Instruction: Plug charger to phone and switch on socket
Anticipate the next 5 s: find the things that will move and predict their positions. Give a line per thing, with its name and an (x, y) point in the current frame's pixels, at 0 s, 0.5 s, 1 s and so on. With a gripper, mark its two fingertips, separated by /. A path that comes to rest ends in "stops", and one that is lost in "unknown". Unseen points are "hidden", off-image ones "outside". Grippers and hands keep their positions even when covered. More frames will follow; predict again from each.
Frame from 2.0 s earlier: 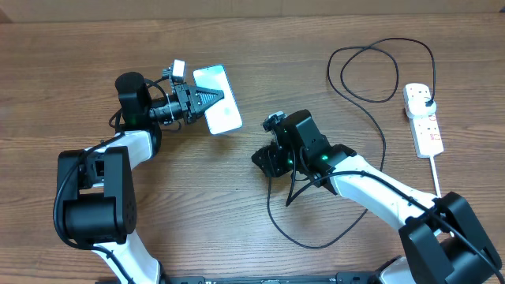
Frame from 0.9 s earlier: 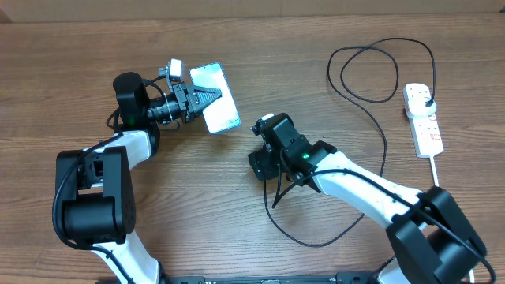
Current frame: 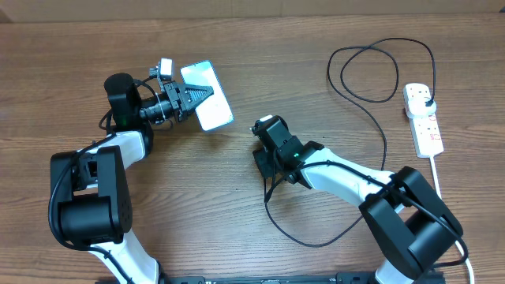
Galaxy smartphone: (207, 95) (207, 95) (207, 95) (214, 99) (224, 103) (228, 104) (228, 104) (220, 103) (207, 106) stops
black charger cable plug: (264, 163) (264, 163) (267, 165) (256, 154) (247, 151) (243, 148) (238, 154) (240, 156) (244, 163) (243, 162) (241, 157)
robot's left gripper: (212, 91)/(212, 91) (212, 91)/(212, 91) (212, 91)/(212, 91) (215, 95)/(215, 95) (229, 99)/(229, 99) (234, 100)/(234, 100) (234, 101)/(234, 100) (223, 95)/(223, 95) (212, 102)/(212, 102) stops
robot's right gripper: (258, 159)/(272, 152) (263, 158)/(268, 156) (265, 164)/(265, 164) (261, 151)/(261, 151) (252, 161)/(252, 161) (247, 156)/(247, 156) (242, 157)/(242, 157) (224, 171)/(241, 161) (229, 171)/(248, 154) (238, 163)/(251, 152) (244, 157)/(244, 157)

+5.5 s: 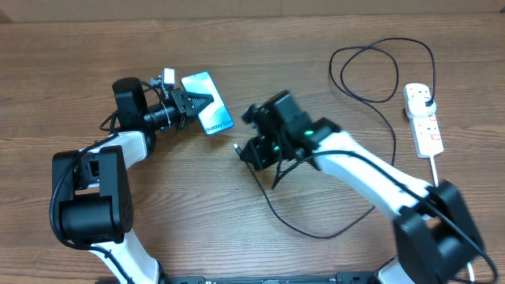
Galaxy smartphone: (207, 103) (209, 95) (214, 97) (219, 99) (222, 100) (222, 100) (223, 101) stops
black charger cable plug: (239, 151) (235, 152) (235, 147) (235, 142) stops
robot's left gripper: (212, 99)/(212, 98) (215, 91)/(215, 91) (226, 94)/(226, 94) (226, 95)/(226, 94) (226, 96)/(226, 95) (226, 96)/(226, 96) (228, 96)/(228, 96) (229, 97)/(229, 97) stops
robot's right gripper: (244, 157)/(244, 157) (238, 157)/(238, 157) (240, 148)/(240, 148) (240, 145)/(240, 145) (240, 145)/(240, 145) (240, 145)/(240, 145) (240, 145)/(240, 145) (241, 145)/(241, 145) (241, 139)/(241, 139) (241, 136)/(245, 135) (240, 149)/(252, 144)

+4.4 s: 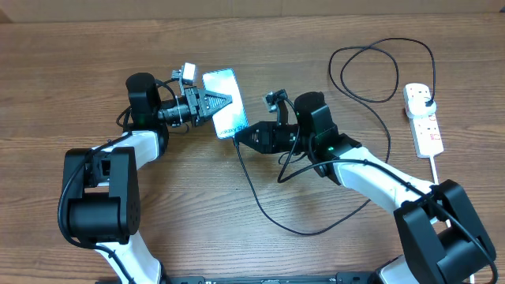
robot's left gripper: (231, 100)/(231, 99) (231, 100)/(231, 100) (231, 100)/(231, 99) (231, 99)/(231, 98) (231, 99)/(231, 98) (231, 99)/(231, 99) (231, 99)/(231, 99) (230, 98)/(230, 98) (232, 101)/(232, 100) (233, 104)/(233, 103) (239, 108)/(239, 108)
robot's right gripper: (240, 136)/(242, 136) (243, 143)/(254, 139) (236, 153)/(247, 148) (239, 146)/(246, 143) (238, 145)/(245, 142) (237, 146)/(243, 143) (236, 145)/(239, 143) (237, 143)/(237, 143) (236, 146)/(236, 146) (235, 149)/(235, 149) (230, 161)/(248, 150)

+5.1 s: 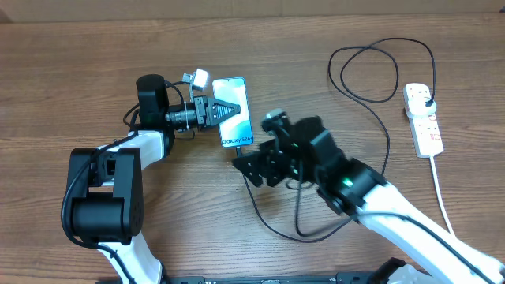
Galaxy smartphone: (233, 112) (252, 134) (240, 121) (241, 129) (241, 134) stops
black charger cable plug: (239, 151) (256, 170) (241, 158) (244, 164) (245, 167) stops
robot's left gripper: (239, 109)/(239, 109) (256, 131)/(256, 131) (243, 119)/(243, 119) (244, 126)/(244, 126) (236, 133)/(245, 129) (219, 138)/(247, 126) (192, 141)/(223, 129) (174, 103)/(214, 104) stops
robot's right gripper: (237, 161)/(258, 148) (262, 161)/(296, 149) (264, 160)/(298, 150) (262, 165)/(295, 155) (260, 168)/(293, 158) (262, 173)/(294, 161) (282, 182)/(317, 175) (308, 184)/(345, 186) (316, 174)/(355, 179) (370, 124)/(410, 142) (449, 117)/(454, 123)

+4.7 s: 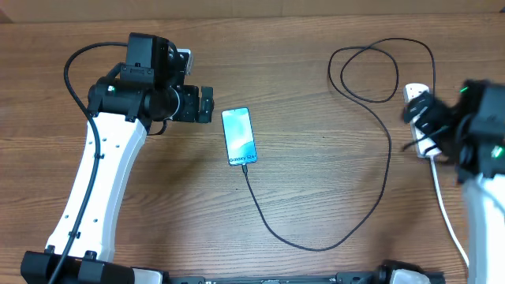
robot's right gripper: (407, 107)/(442, 132) (456, 119)/(456, 119) (455, 113)/(455, 113) (444, 119)/(444, 119) (437, 118)/(437, 118) (432, 118)/(432, 118) (429, 120)/(429, 120) (426, 126)/(426, 126) (467, 119)/(467, 119) (376, 104)/(376, 104) (307, 153)/(342, 147)

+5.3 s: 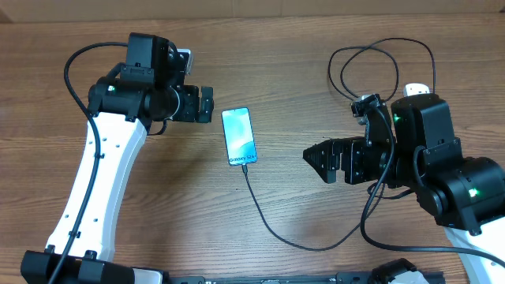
robot's left gripper: (171, 103)/(211, 105) (171, 103)/(211, 105) (171, 103)/(211, 105) (171, 103)/(211, 105) (171, 103)/(211, 105) (171, 103)/(211, 105) (171, 103)/(211, 105) (171, 103)/(211, 105) (148, 101)/(195, 105) (135, 177)/(181, 181) (149, 185)/(190, 187)
robot's right gripper: (307, 155)/(342, 148) (312, 152)/(349, 146) (316, 161)/(351, 150) (313, 186)/(343, 168) stops

